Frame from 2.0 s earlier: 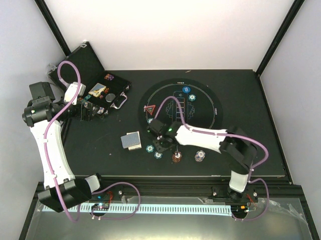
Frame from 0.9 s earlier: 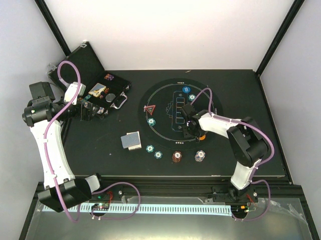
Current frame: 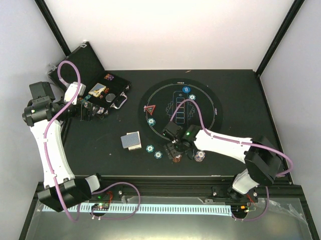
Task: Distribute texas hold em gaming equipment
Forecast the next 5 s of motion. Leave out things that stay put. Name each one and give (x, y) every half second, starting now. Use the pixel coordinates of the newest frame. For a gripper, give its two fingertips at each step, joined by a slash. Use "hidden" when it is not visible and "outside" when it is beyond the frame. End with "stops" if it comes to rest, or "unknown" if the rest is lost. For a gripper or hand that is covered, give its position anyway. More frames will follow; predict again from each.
red poker chip stack: (177, 155) hidden hidden hidden hidden hidden hidden (157, 116) stops
right gripper: (171, 157)/(181, 153) (173, 158)/(181, 154) (174, 158)/(181, 154) (166, 151)/(173, 146) (156, 133)/(162, 129) (155, 120)/(161, 115) (154, 118)/(161, 113) (154, 117)/(162, 112) (158, 124)/(166, 119) (166, 151)/(175, 145) (171, 159)/(179, 154)

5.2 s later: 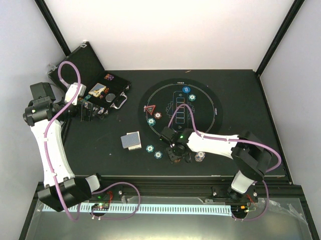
right gripper: (173, 160)/(181, 155) (173, 160)/(181, 155) (172, 155)/(179, 151) (170, 120)/(177, 117) (176, 105)/(183, 102) (179, 100)/(186, 97) (178, 99)/(187, 97) (178, 95)/(187, 92) (172, 137)/(182, 133) (171, 162)/(181, 157) (173, 161)/(180, 157)

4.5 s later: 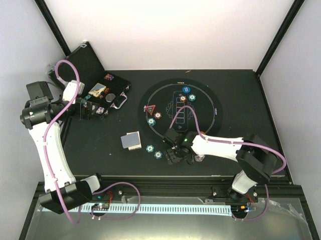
right gripper: (171, 162)/(181, 157) (173, 161)/(180, 157) (174, 161)/(181, 157) (175, 158)/(182, 154) (188, 135)/(195, 133) (194, 126)/(201, 125) (193, 125)/(202, 124) (191, 138)/(201, 136) (189, 151)/(200, 150) (194, 158)/(205, 155) (195, 158)/(204, 155)

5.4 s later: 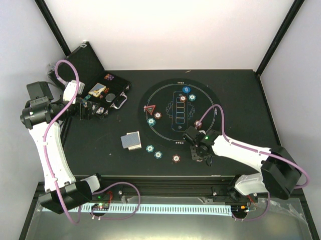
right gripper: (196, 158)/(204, 155) (196, 158)/(204, 155) (188, 146)/(196, 144) (167, 119)/(173, 116) (159, 107)/(165, 103) (161, 105)/(167, 102) (160, 104)/(167, 100) (160, 104)/(167, 100) (160, 104)/(167, 100) (160, 105)/(166, 101) (155, 109)/(161, 104)

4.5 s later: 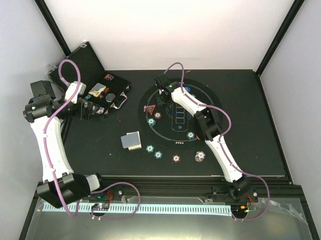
purple-white poker chip stack: (200, 155) (200, 155) (200, 155) (200, 155) (200, 155) (200, 155) hidden hidden hidden hidden (201, 95)
red triangular marker: (150, 109) (146, 112) (143, 114) stops
right gripper: (160, 105)/(167, 101) (155, 108)/(162, 104) (152, 110)/(159, 105) (168, 116)/(178, 112) (191, 149)/(201, 147) (194, 156)/(204, 155) (196, 158)/(204, 156) (196, 158)/(204, 156) (194, 135)/(201, 134) (195, 106)/(202, 105) (197, 95)/(204, 95)

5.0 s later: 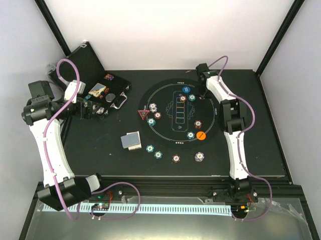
purple-white poker chip stack: (200, 157) (200, 157) (200, 157) (200, 157) (200, 157) hidden hidden hidden (209, 126) (207, 127) hidden
left gripper: (106, 110)/(102, 117) (106, 110)/(102, 117) (106, 110)/(102, 117) (106, 110)/(102, 117) (107, 111)/(103, 117) (107, 111)/(103, 118) (107, 112)/(103, 118) (107, 113)/(103, 120) (107, 117)/(102, 123) (110, 125)/(104, 130) (119, 133)/(117, 140)
right gripper: (198, 95)/(205, 95) (197, 95)/(206, 94) (197, 101)/(207, 101) (194, 139)/(204, 138) (192, 157)/(203, 157) (195, 159)/(203, 157) (196, 149)/(204, 148) (198, 137)/(205, 137) (205, 126)/(213, 126) (201, 128)/(211, 128) (193, 133)/(203, 133)

